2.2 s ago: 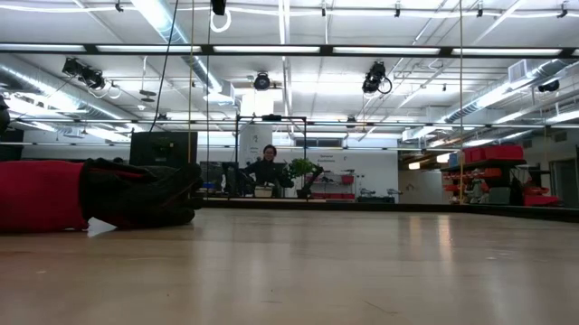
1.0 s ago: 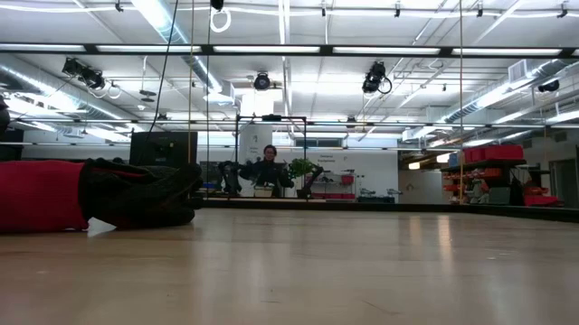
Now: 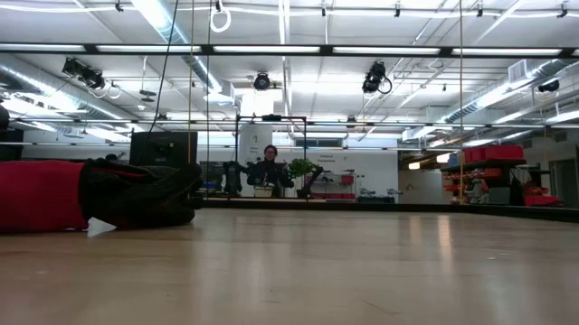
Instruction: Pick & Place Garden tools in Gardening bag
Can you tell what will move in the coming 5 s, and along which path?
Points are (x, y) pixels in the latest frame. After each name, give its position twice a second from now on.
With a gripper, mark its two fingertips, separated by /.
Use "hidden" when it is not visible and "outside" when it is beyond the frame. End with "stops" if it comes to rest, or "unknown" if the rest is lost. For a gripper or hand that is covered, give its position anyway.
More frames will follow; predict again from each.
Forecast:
robot's left gripper: outside (208, 2)/outside (207, 49)/(207, 25) (189, 88)/(193, 66) (166, 129)/(177, 114) (151, 170)/(170, 157) (157, 193)/(176, 183) (158, 208)/(178, 201) (162, 206)/(175, 202) (165, 205)/(171, 203) (167, 204)/(169, 204)

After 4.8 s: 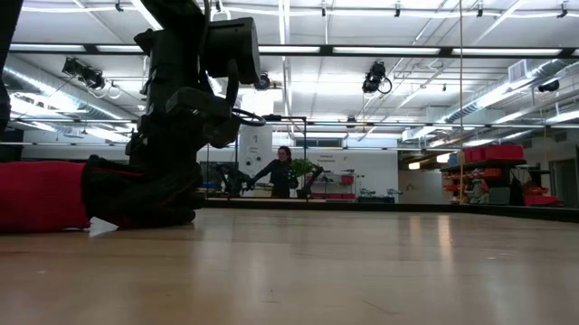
red and black gardening glove: (98, 196) (115, 187) (132, 178) (194, 132) (266, 78) (321, 35) (340, 12) (352, 7) stops
robot's left gripper: (166, 204)/(170, 203) (167, 204)/(169, 204) (184, 181)/(185, 180) (274, 94)/(275, 92) (308, 46)/(309, 44) (333, 8)/(334, 7) outside outside stops

